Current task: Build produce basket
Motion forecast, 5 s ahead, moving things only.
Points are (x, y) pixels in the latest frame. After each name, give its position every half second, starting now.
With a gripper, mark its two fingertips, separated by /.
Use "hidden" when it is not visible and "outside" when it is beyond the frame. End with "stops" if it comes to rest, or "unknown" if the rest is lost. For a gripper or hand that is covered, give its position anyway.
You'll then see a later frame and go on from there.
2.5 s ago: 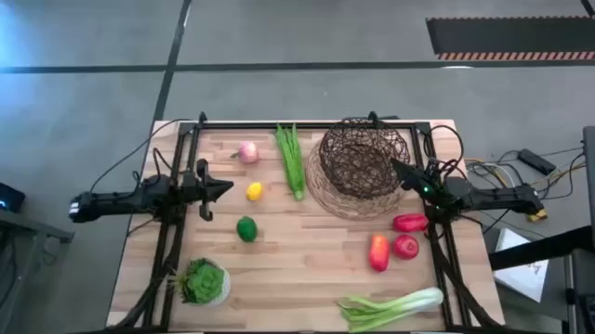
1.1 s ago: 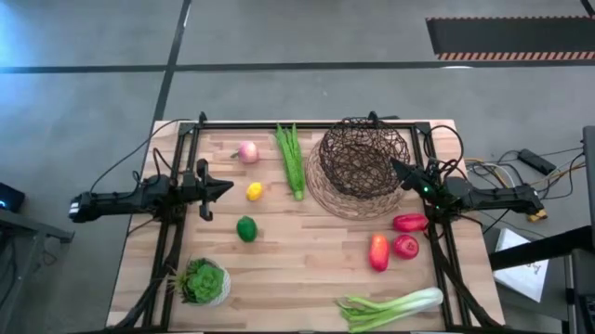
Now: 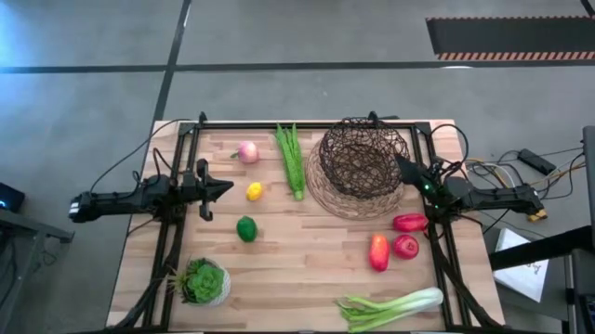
green leafy vegetable: (291, 161) (291, 161) (291, 161) (291, 161) (292, 161) (293, 161) (291, 161) (287, 161) (309, 157) (358, 150) (357, 155)
pink turnip: (247, 152) (247, 152) (247, 152) (247, 152) (247, 152) (247, 152) (242, 152) (232, 152) (219, 158) (205, 171) hidden
robot's right gripper: (394, 154)/(394, 154) (384, 164)/(384, 164) (358, 178)/(358, 178) (315, 177)/(319, 169) (285, 168)/(291, 152) (288, 159)/(297, 144) (289, 168)/(296, 156) (285, 167)/(285, 165) (313, 154)/(313, 152) (361, 146)/(362, 144) (356, 156)/(357, 150)

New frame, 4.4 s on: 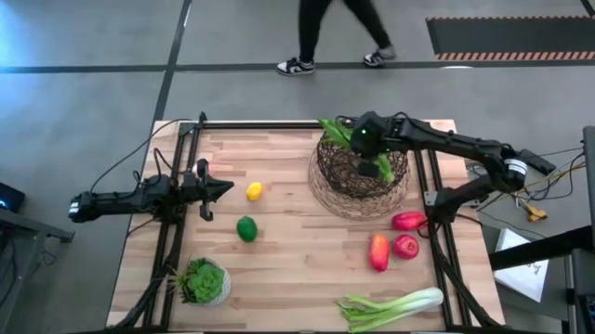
celery with white base: (390, 309) (390, 309) (390, 309) (390, 309) (390, 309) (390, 309) (379, 296) (351, 263) (343, 166) (343, 154) (343, 157)
robot's right gripper: (360, 146)/(360, 144) (357, 154)/(357, 151) (356, 148)/(360, 138) (356, 202)/(357, 192) (375, 280)/(375, 266) (407, 321)/(403, 295) (403, 313)/(400, 299) (361, 287)/(360, 282) (344, 162)/(346, 158) (347, 166)/(349, 163) (344, 171)/(350, 162)

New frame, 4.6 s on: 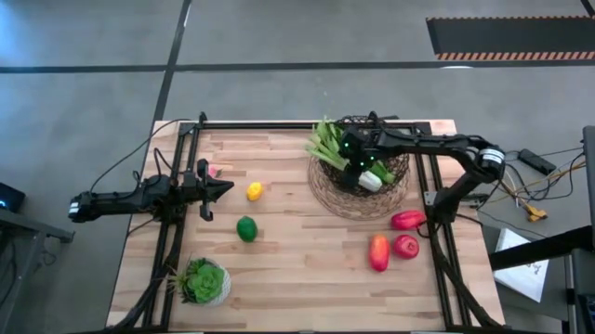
yellow lemon: (254, 191) (254, 191) (254, 191) (254, 191) (254, 191) hidden hidden hidden (282, 202) stops
robot's right gripper: (347, 169)/(349, 166) (343, 168)/(349, 157) (344, 159)/(351, 146) (306, 206)/(307, 189) (265, 218)/(263, 197) (247, 202)/(245, 183) (256, 198)/(254, 188) (269, 203)/(269, 203) (295, 203)/(295, 203) (292, 201)/(291, 195) (283, 209)/(278, 192)

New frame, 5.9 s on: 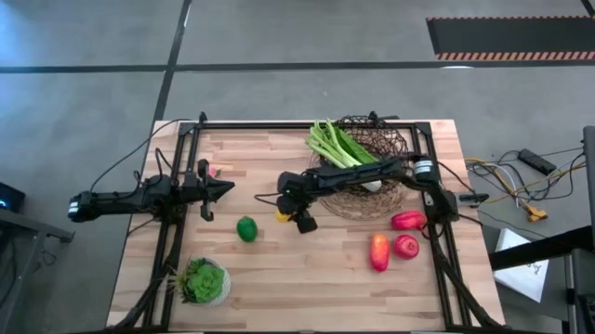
yellow lemon: (284, 214) (329, 173) (366, 141) (368, 144) (371, 147) stops
robot's right gripper: (286, 215)/(283, 207) (316, 183)/(317, 174) (367, 145)/(374, 139) (370, 149)/(379, 142) (372, 142)/(385, 133) (355, 184)/(363, 174) (361, 238)/(367, 226) (377, 258)/(383, 248) (376, 253)/(388, 240) (371, 253)/(385, 242) (368, 260)/(379, 246)

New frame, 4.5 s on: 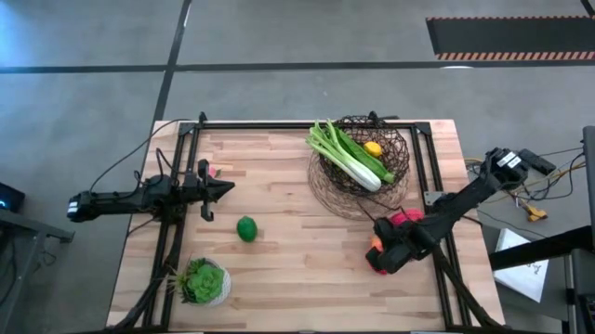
red-orange mango: (379, 255) (381, 255) (383, 256) (384, 256) (386, 258) hidden (368, 216) (356, 176) (349, 173) (346, 178) (344, 176)
robot's right gripper: (371, 253)/(385, 242) (368, 260)/(379, 246) (366, 252)/(370, 244) (376, 258)/(381, 242) (379, 266)/(384, 246) (377, 266)/(379, 252) (355, 209)/(361, 194) (345, 166)/(352, 155) (339, 174)/(348, 159) (349, 175)/(356, 165) (354, 175)/(354, 175)

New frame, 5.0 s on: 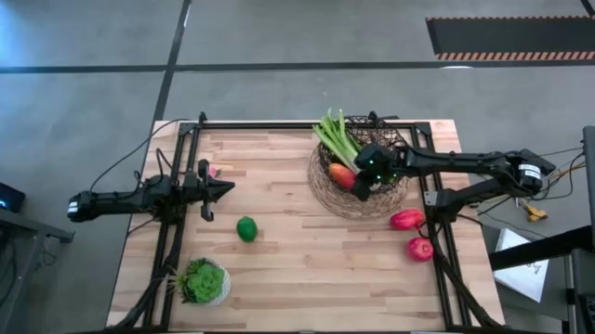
red pomegranate: (419, 250) (419, 250) hidden hidden (417, 248) (413, 244) (409, 240) hidden hidden (366, 135) (363, 135)
robot's right gripper: (354, 175)/(354, 175) (358, 192)/(358, 191) (377, 242)/(378, 242) (419, 251)/(420, 250) (421, 251)/(427, 245) (422, 248)/(423, 248) (406, 237)/(406, 237) (390, 172)/(390, 172) (375, 135)/(375, 135) (369, 133)/(371, 132) (372, 135)/(377, 130)

